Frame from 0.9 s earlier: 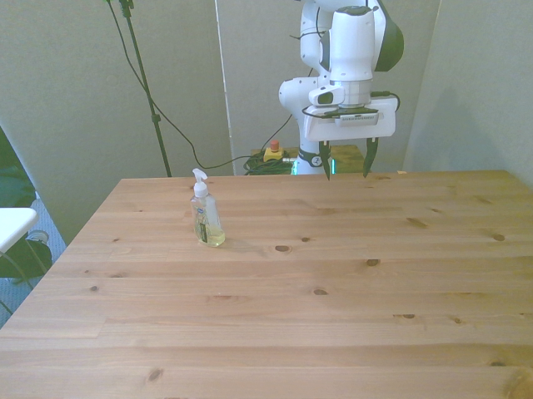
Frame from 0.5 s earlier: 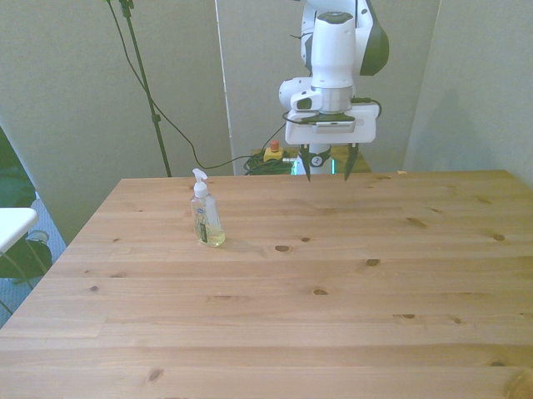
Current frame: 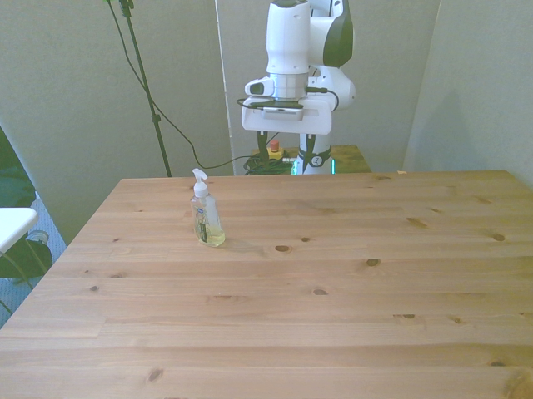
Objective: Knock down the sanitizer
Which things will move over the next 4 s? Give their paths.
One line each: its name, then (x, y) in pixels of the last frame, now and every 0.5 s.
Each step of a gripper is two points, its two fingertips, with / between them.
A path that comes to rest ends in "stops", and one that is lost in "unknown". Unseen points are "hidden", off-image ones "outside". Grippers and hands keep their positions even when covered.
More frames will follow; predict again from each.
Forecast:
clear sanitizer pump bottle: (207, 215) (207, 215) (207, 215) (204, 218) (194, 237) (181, 267) (178, 273) stops
robot gripper: (266, 172)/(303, 174) (239, 185)/(268, 191) (227, 199)/(241, 202) (213, 210)/(219, 211) (198, 219)/(202, 219) (182, 228)/(185, 228) (199, 217)/(209, 218) (223, 202)/(244, 204) (242, 190)/(272, 193)

